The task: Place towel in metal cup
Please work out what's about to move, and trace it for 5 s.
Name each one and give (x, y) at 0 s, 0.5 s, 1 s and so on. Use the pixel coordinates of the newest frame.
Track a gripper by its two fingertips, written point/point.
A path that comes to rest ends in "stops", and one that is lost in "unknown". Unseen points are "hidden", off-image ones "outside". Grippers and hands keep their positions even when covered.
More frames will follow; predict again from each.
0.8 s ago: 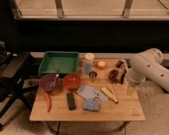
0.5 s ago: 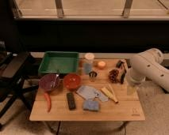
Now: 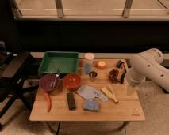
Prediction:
robot's right gripper: (130, 95)/(126, 79) (130, 95)/(126, 79) (130, 95)/(126, 79) (129, 94)/(125, 78) (114, 93)/(110, 78) (107, 96)/(101, 81) (103, 95)/(97, 80) (97, 92)/(92, 78) (97, 95)/(93, 82) (100, 98)/(96, 85) (101, 100)/(98, 89)

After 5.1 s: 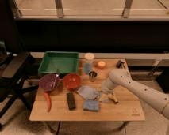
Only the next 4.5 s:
light blue-grey towel: (92, 94) (94, 89) (97, 85) (99, 81) (98, 78) (96, 76) (94, 77) (91, 77) (90, 75) (88, 73)
robot's right gripper: (100, 99)/(98, 90) (100, 96)/(99, 94) (101, 86)/(101, 85) (103, 80)/(103, 79) (104, 78)/(104, 77) (102, 71)/(102, 70) (95, 70)/(95, 69) (93, 74)/(92, 68) (93, 73)/(92, 61) (95, 75)/(94, 63)

